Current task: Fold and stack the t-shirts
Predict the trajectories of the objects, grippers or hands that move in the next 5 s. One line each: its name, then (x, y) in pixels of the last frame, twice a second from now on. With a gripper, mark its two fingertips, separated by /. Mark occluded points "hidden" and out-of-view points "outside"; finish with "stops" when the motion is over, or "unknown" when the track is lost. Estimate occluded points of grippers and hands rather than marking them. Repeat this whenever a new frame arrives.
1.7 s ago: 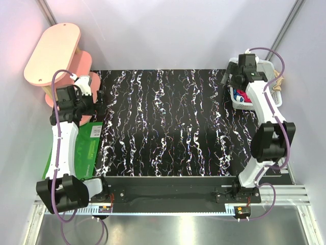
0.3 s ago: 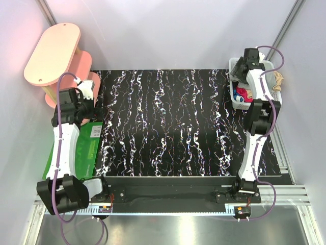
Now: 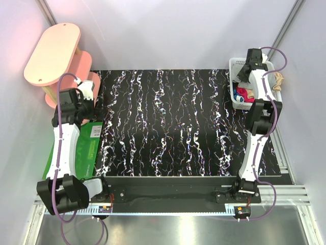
grey t-shirt: (255, 78) (204, 92) (157, 108) (154, 134) (167, 135) (168, 134) (168, 133) (168, 133) (168, 133) (167, 131) (163, 129)
robot's left gripper: (87, 110)/(104, 112) (89, 114)/(106, 116) (89, 114)/(106, 116) (90, 115)/(107, 117) (110, 134)/(121, 142) (111, 149)/(120, 160) (115, 152)/(121, 160) (114, 150)/(120, 160) (116, 156)/(119, 162) (115, 150)/(115, 150) (100, 136)/(100, 136)
robot's right gripper: (241, 79)/(241, 79) (230, 61)/(230, 61) (167, 65)/(167, 65) (174, 93)/(174, 93) (203, 107)/(209, 107) (195, 107)/(206, 107) (196, 110)/(207, 110) (195, 110)/(206, 111) (195, 111)/(205, 111) (192, 113)/(200, 113) (201, 113)/(201, 113)

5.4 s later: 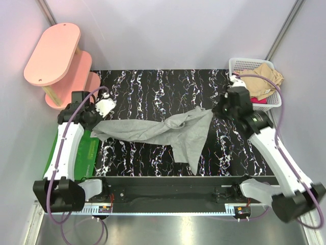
grey t-shirt: (167, 133) (161, 148) (160, 148) (160, 148) (160, 148) (160, 148) (160, 146) (159, 134) (159, 129) (164, 134) (159, 125)
robot's left gripper: (92, 123)/(92, 123) (93, 129)/(93, 129) (95, 131)/(95, 131) (96, 133)/(96, 133) (96, 133)/(96, 133) (96, 134)/(96, 134) (96, 134)/(96, 134) (82, 108)/(82, 108) (64, 108)/(64, 108) (100, 125)/(100, 125) (102, 109)/(102, 109)
robot's right gripper: (214, 110)/(214, 110) (208, 130)/(215, 132) (174, 150)/(181, 151) (176, 159)/(184, 160) (178, 159)/(184, 159) (178, 158)/(181, 158) (178, 153)/(178, 153) (197, 97)/(197, 97) (231, 111)/(231, 111) (213, 75)/(213, 75) (197, 74)/(197, 74)

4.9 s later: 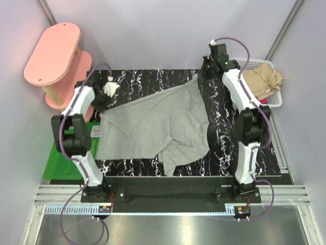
grey t-shirt: (159, 126) (155, 118) (155, 118) (155, 118) (155, 118) (157, 120) stops
robot's left gripper: (103, 112)/(103, 112) (93, 100)/(104, 107) (98, 110)/(111, 121) (101, 126)/(112, 136) (101, 124)/(112, 134) (99, 125)/(109, 135) (99, 122)/(110, 133) (99, 122)/(110, 133) (101, 125)/(110, 135) (101, 125)/(110, 135) (96, 125)/(106, 135)
robot's right gripper: (200, 76)/(200, 76) (188, 75)/(201, 78) (177, 125)/(191, 125) (176, 142)/(189, 145) (172, 147)/(184, 150) (187, 159)/(200, 162) (169, 146)/(181, 149) (166, 164)/(178, 165) (168, 168)/(180, 170) (161, 158)/(172, 160) (166, 164)/(178, 164)

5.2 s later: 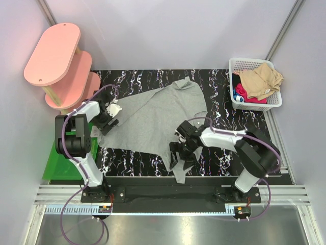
grey t-shirt: (158, 123) (159, 124) (159, 124) (160, 125) (165, 130) (168, 130) (168, 130) (166, 132) stops
robot's left gripper: (95, 125)/(105, 135) (95, 126)/(105, 135) (108, 116)/(118, 126) (112, 126)/(121, 136) (116, 136)/(122, 148) (126, 146)/(131, 158) (129, 152)/(133, 163) (132, 162)/(134, 174) (127, 129)/(133, 140) (128, 126)/(135, 135) (128, 124)/(135, 132)
robot's right gripper: (171, 168)/(183, 169) (177, 162)/(191, 163) (174, 121)/(185, 124) (174, 129)/(185, 134) (181, 135)/(192, 140) (185, 134)/(197, 140) (179, 106)/(190, 112) (182, 104)/(192, 110) (187, 85)/(196, 93) (191, 93)/(199, 100) (192, 89)/(199, 95)

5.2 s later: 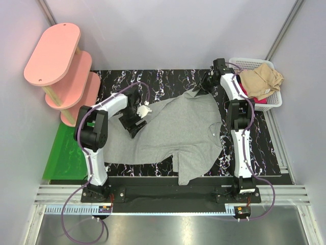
grey t-shirt: (166, 134) (166, 134) (166, 134) (166, 134) (166, 133) (164, 130) (160, 125) (160, 126) (160, 125) (160, 126) (160, 133)
robot's left gripper: (127, 129)/(133, 137) (126, 131)/(133, 139) (127, 134)/(133, 142) (129, 136)/(133, 142) (131, 136)/(132, 137) (118, 118)/(118, 119) (100, 91)/(100, 91) (100, 93)/(101, 93) (101, 89)/(101, 89) (102, 86)/(102, 86) (98, 100)/(98, 101)
robot's right gripper: (193, 91)/(196, 94) (194, 96)/(195, 96) (194, 97)/(194, 97) (194, 97)/(194, 97) (193, 96)/(194, 96) (194, 84)/(194, 84) (194, 76)/(194, 76) (194, 92)/(194, 92) (196, 77)/(196, 77) (197, 94)/(197, 94) (197, 112)/(197, 112)

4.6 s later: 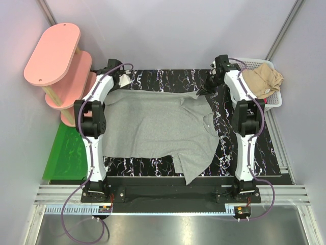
grey t-shirt: (160, 127) (160, 134) stops
robot's left gripper: (101, 91)/(101, 91) (97, 104)/(98, 106) (95, 104)/(101, 115) (128, 92)/(133, 103) (150, 100)/(153, 109) (147, 111)/(150, 119) stops
robot's right gripper: (198, 95)/(198, 95) (196, 122)/(196, 122) (192, 113)/(199, 117) (203, 116)/(209, 120) (206, 125)/(212, 128) (207, 117)/(212, 120) (205, 118)/(212, 123) (208, 121)/(209, 122) (208, 111)/(212, 114) (196, 126)/(202, 130) (195, 124)/(198, 126)

